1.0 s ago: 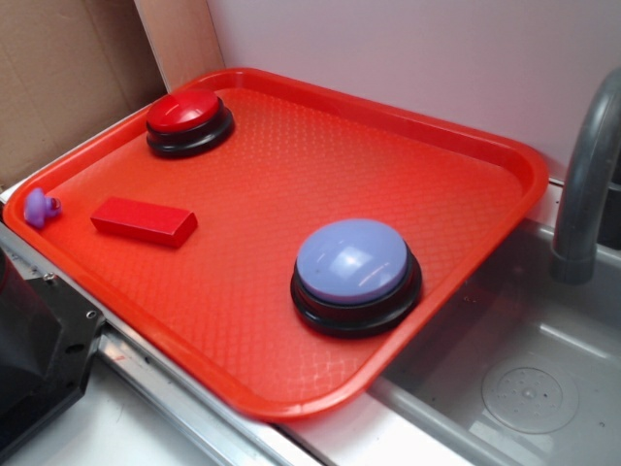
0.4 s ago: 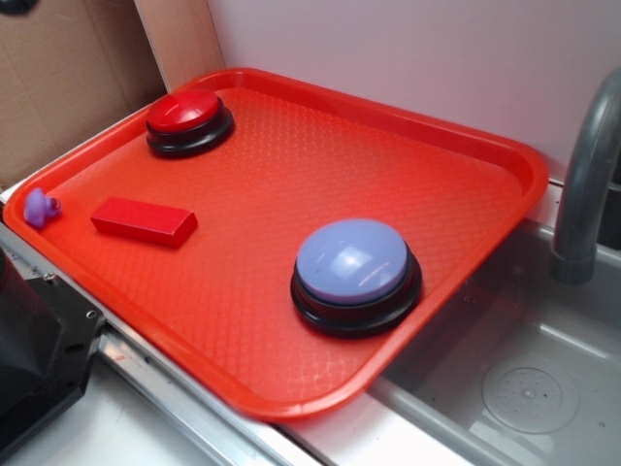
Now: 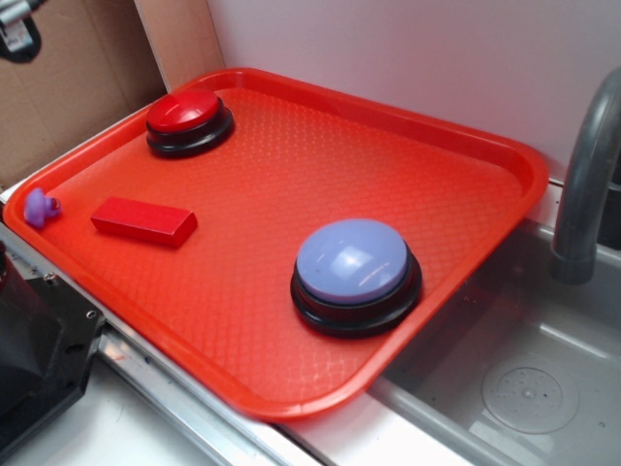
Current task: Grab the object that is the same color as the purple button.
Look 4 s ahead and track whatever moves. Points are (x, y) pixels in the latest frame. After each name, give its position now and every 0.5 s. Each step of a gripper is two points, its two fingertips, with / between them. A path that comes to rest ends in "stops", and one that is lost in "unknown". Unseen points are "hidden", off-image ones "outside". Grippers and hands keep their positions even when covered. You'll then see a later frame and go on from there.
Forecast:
robot's right gripper: (7, 53)/(36, 64) (14, 109)/(37, 133) (3, 155)/(12, 192) (7, 162)/(16, 201) (10, 164)/(21, 203) (35, 180)/(50, 219) (45, 196)/(59, 224) (16, 162)/(26, 188) (28, 80)/(38, 107)

